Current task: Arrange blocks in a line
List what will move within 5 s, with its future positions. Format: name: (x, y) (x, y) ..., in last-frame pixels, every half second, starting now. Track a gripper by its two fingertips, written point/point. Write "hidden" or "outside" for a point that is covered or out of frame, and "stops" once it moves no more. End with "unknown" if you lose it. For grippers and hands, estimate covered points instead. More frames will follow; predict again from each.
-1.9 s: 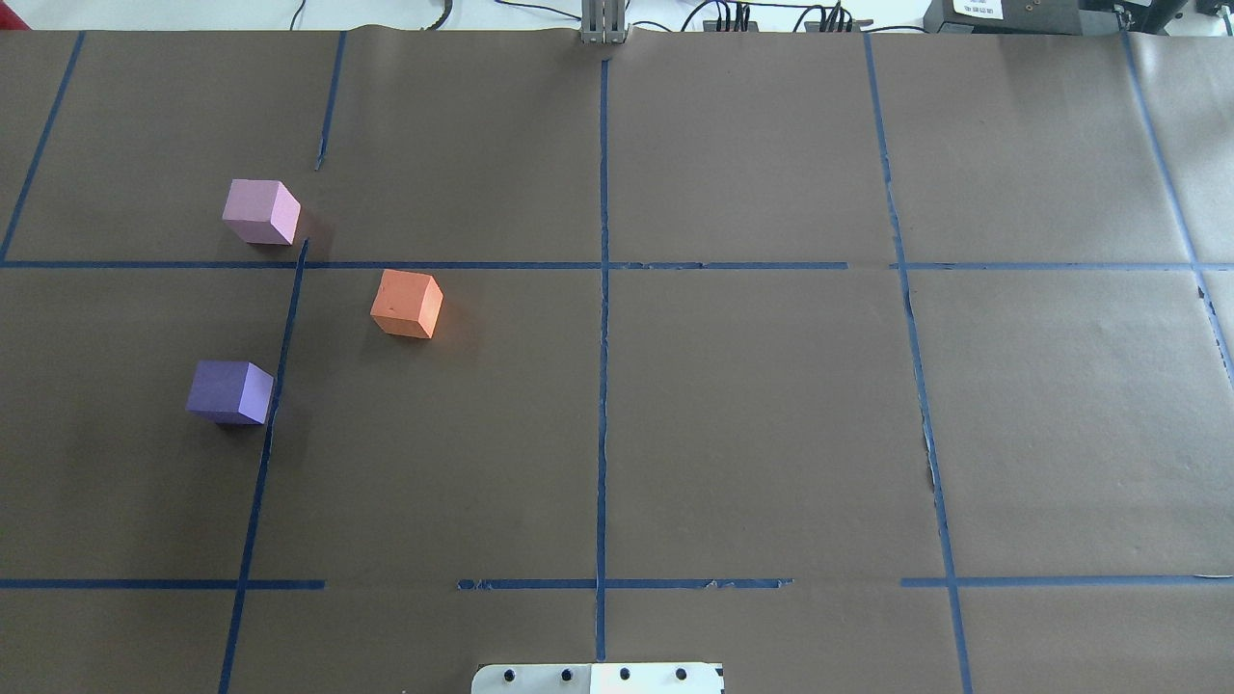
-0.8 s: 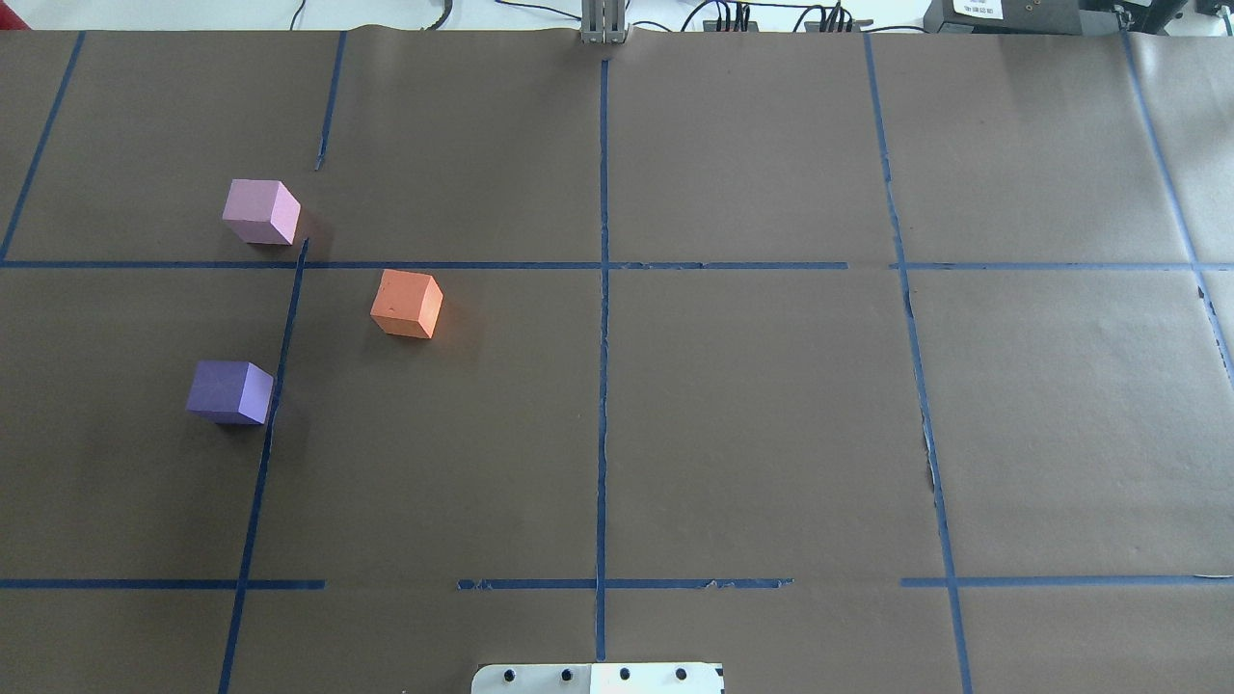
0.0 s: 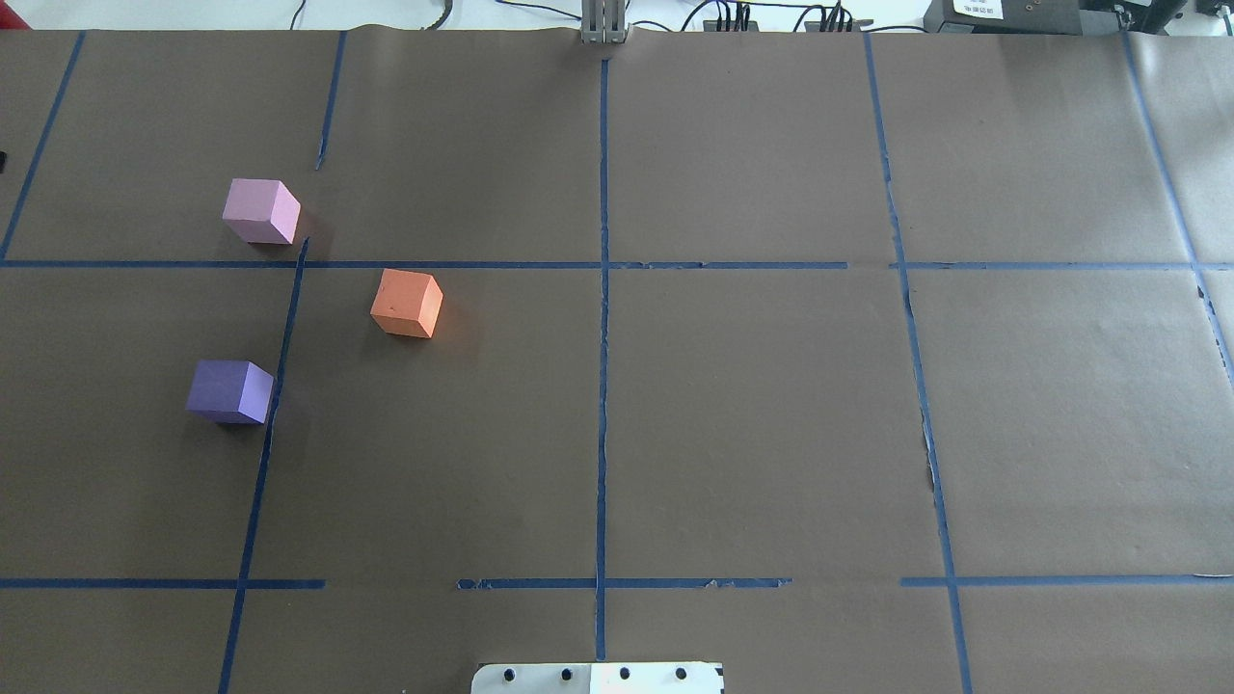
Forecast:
orange block: (407, 303) (407, 303) (407, 303) (407, 303) (407, 303) (407, 303) (401, 296) (350, 250) (279, 264) (227, 274) (234, 276)
robot's left gripper: (6, 160)/(85, 172) (243, 213)/(315, 223) (344, 263)/(414, 275) (364, 278)/(432, 290) (365, 284)/(432, 297) (378, 300)/(440, 312) (394, 303)/(433, 311) (326, 250)/(367, 256) (213, 268)/(254, 275) (211, 278)/(250, 284) (219, 278)/(257, 284)

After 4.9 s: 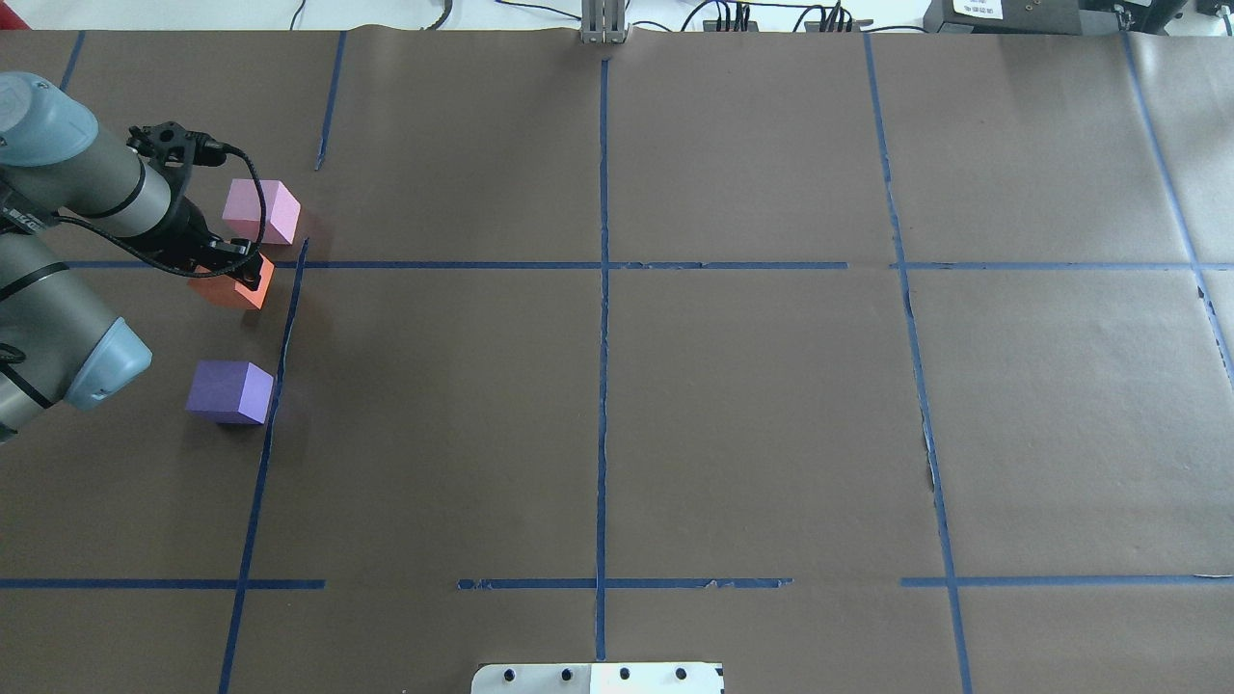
robot's left gripper: (217, 279)/(256, 284) (225, 279)/(263, 282) (225, 283)/(263, 285) (228, 287)/(266, 288) (230, 292)/(268, 293) (220, 293)/(276, 295) (215, 282)/(282, 287) (167, 249)/(239, 254) (75, 209)/(149, 224) outside outside

